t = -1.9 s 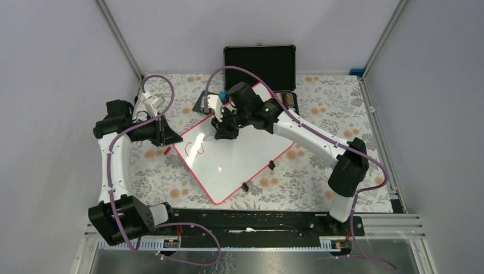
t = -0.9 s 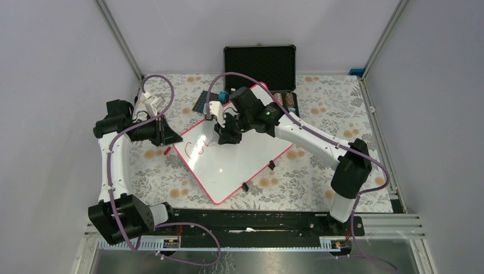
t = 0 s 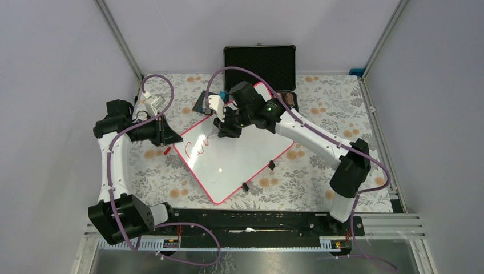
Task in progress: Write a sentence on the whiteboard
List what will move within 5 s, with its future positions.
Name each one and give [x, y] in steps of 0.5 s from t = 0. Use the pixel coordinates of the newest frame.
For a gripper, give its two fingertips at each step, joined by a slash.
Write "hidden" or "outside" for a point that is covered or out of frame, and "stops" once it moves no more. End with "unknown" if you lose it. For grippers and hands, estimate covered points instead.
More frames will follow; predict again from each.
robot's right gripper: [219, 134]/[219, 133] [218, 134]/[219, 133] [222, 140]/[222, 139] [224, 134]/[225, 133] [221, 131]/[221, 130] [221, 133]/[221, 132] [223, 135]/[223, 134] [227, 141]/[227, 140] [225, 137]/[225, 136] [225, 133]/[225, 132] [226, 133]/[226, 132]

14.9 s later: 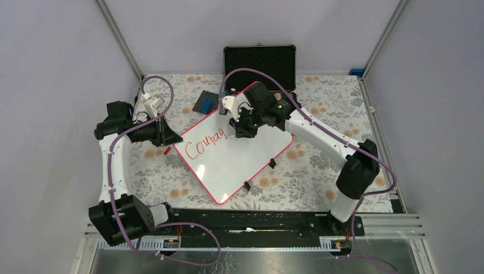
red-ink marker pen: [235, 135] [232, 138] [234, 130] stops
robot's right gripper: [237, 135]/[237, 134] [233, 136]/[233, 135] [236, 127]/[236, 126] [235, 127]/[235, 125] [236, 126]/[237, 125] [237, 124]/[238, 123] [236, 123]/[237, 122] [236, 123]/[236, 122] [234, 125]/[234, 124] [235, 128]/[236, 127] [238, 129]/[238, 128]

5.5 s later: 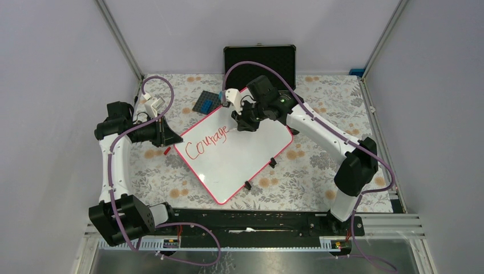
red-ink marker pen: [237, 128] [237, 125] [242, 123] [248, 122] [246, 120] [244, 119] [245, 119] [245, 120] [245, 120] [246, 122] [248, 125]
robot's right gripper: [239, 128]/[239, 127] [236, 122]/[237, 121] [244, 124]/[245, 123] [251, 121]/[251, 119] [246, 120]/[246, 119] [246, 118]/[246, 117] [245, 120]/[245, 119] [246, 119]/[247, 118] [246, 119]/[247, 118] [247, 121]/[247, 120] [249, 126]/[250, 125]

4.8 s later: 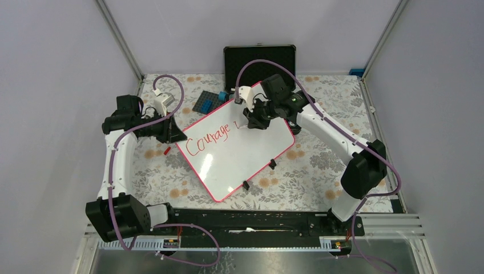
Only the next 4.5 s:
red-ink marker pen: [248, 126] [246, 120] [245, 115] [244, 116] [245, 116] [247, 116] [248, 119] [249, 123] [249, 123] [248, 119]
robot's right gripper: [249, 126]/[249, 125] [248, 119]/[249, 118] [246, 114]/[246, 113] [245, 116]/[245, 115] [246, 118]/[247, 117] [249, 116]/[250, 115] [249, 118]/[250, 117] [251, 126]/[252, 124] [251, 123]/[251, 122] [249, 119]/[250, 118]

